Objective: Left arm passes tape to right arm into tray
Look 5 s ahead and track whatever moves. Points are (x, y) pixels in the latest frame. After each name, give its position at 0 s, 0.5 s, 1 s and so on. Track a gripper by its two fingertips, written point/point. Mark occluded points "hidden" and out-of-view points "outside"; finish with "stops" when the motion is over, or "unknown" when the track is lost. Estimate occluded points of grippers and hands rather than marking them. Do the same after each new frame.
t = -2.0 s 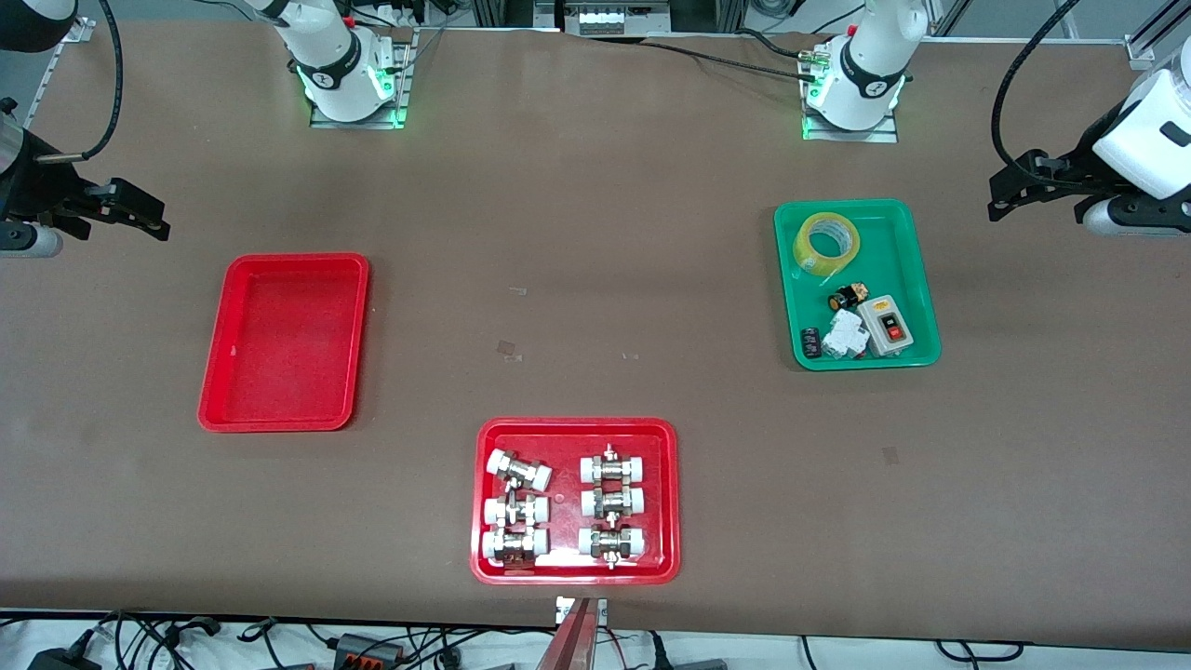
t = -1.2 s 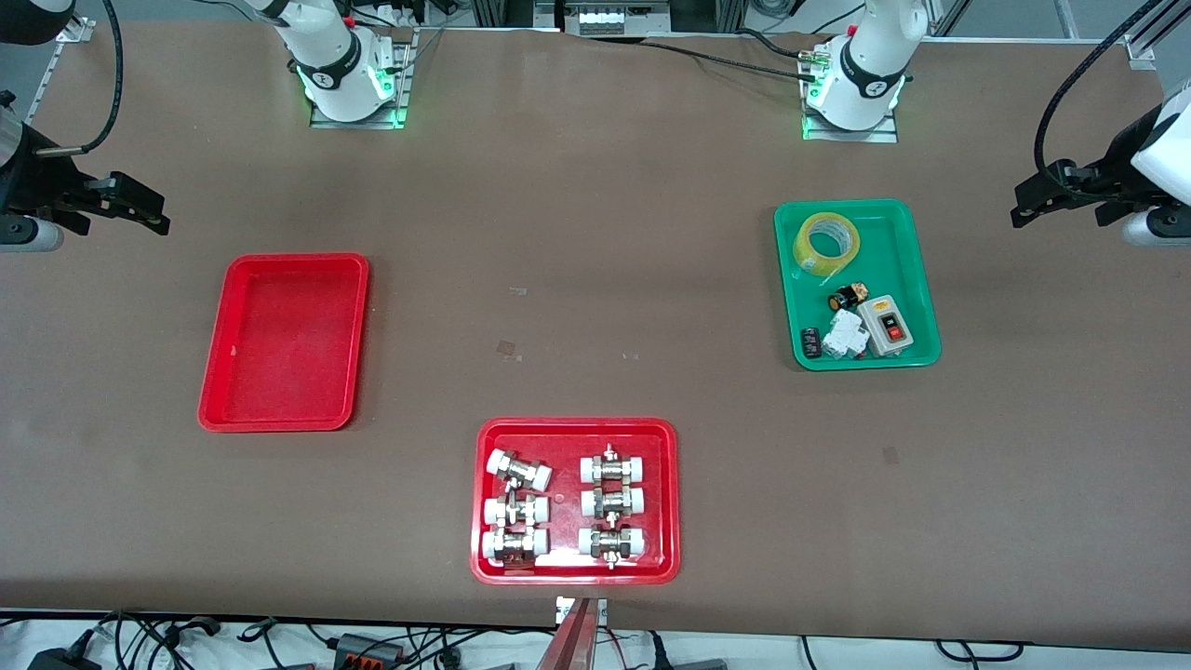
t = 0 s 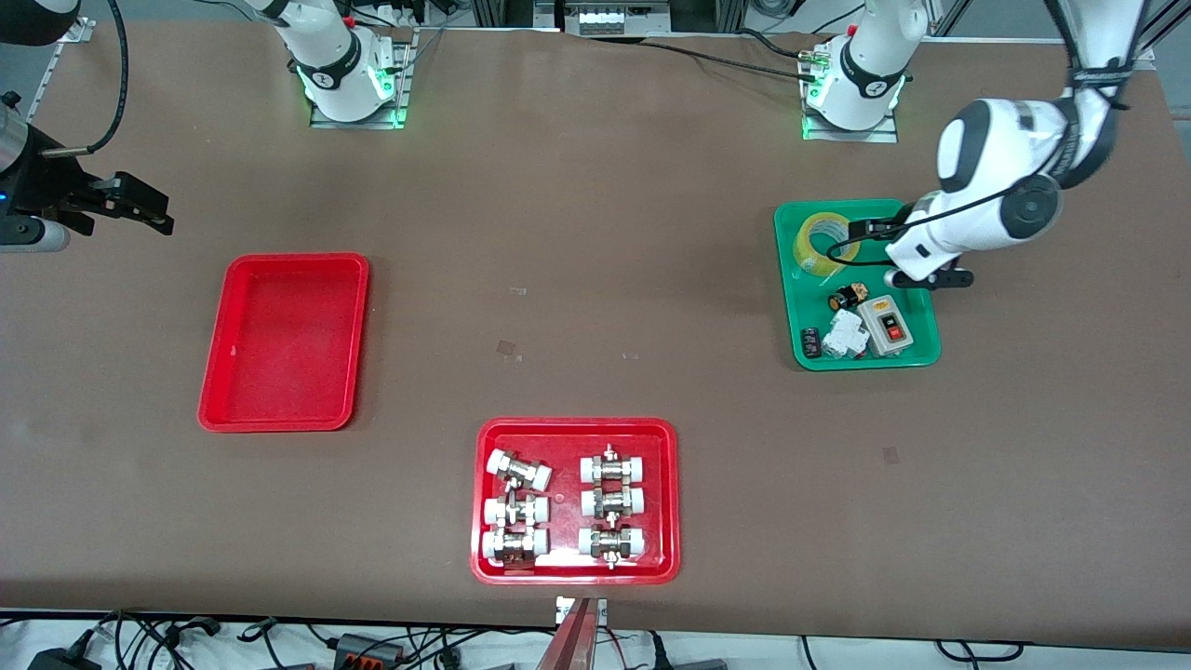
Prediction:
yellow tape roll: (826, 242) (826, 242) (826, 242) (829, 243) (820, 235) (718, 209) (585, 216) (522, 226) stops
robot's left gripper: (854, 234)/(903, 233) (834, 234)/(878, 232) (838, 236)/(857, 234) (846, 238)/(856, 237) (866, 241)/(878, 240) (724, 174)/(737, 176) (578, 197)/(590, 196) (544, 218)/(556, 215) stops
robot's right gripper: (93, 228)/(166, 228) (95, 229)/(168, 228) (95, 229)/(168, 228) (94, 229)/(168, 229) (107, 235)/(179, 233) (191, 259)/(256, 251) (288, 251)/(340, 232) (375, 252)/(414, 225) (428, 260)/(465, 234) (450, 260)/(486, 235) (470, 253)/(508, 229)

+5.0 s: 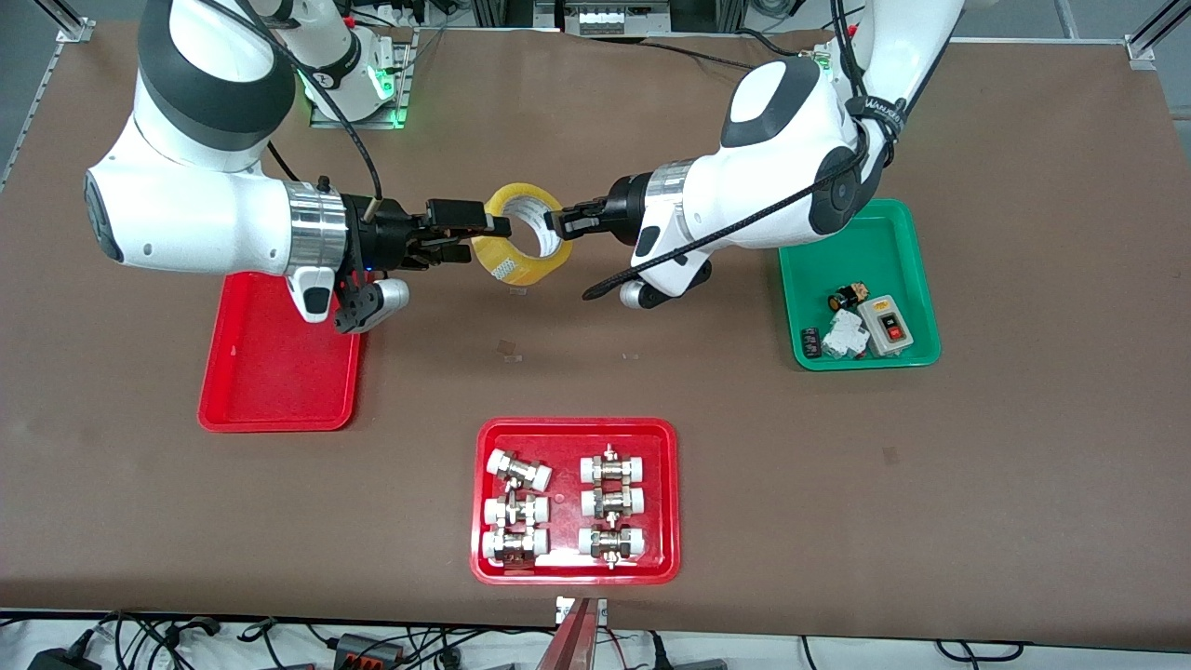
yellow tape roll: (521, 233) (521, 233) (521, 233) (521, 233) (505, 245) (465, 274) (426, 303) (368, 323) (284, 331) (291, 332) (295, 337)
robot's left gripper: (545, 221)/(557, 217) (545, 221)/(557, 217) (545, 221)/(557, 218) (545, 221)/(557, 218) (545, 222)/(557, 218) (540, 226)/(567, 217) (657, 230)/(714, 219) (840, 274)/(904, 281) (936, 217)/(1009, 236) (972, 205)/(1050, 220) (980, 200)/(1062, 213)
robot's right gripper: (470, 254)/(508, 229) (471, 254)/(509, 231) (475, 249)/(512, 226) (477, 248)/(510, 227) (489, 244)/(510, 230) (489, 245)/(510, 232) (464, 265)/(484, 255) (309, 339)/(318, 342) (257, 332)/(260, 333) (268, 333)/(270, 332) (274, 339)/(277, 336)

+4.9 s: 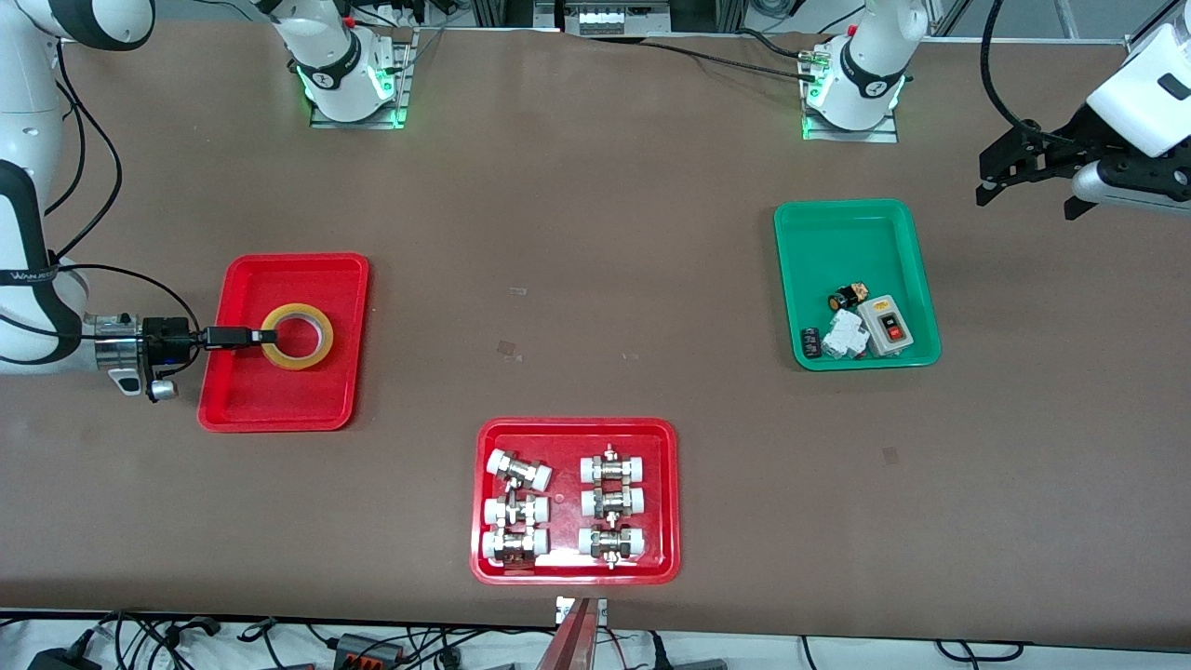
robot's right gripper: (274, 338)/(277, 335) (267, 340)/(275, 334) (214, 347)/(246, 336) (135, 335)/(194, 332) (64, 325)/(138, 325) (60, 333)/(136, 335) (50, 295)/(127, 300) (73, 288)/(146, 292) (81, 268)/(153, 271) stops

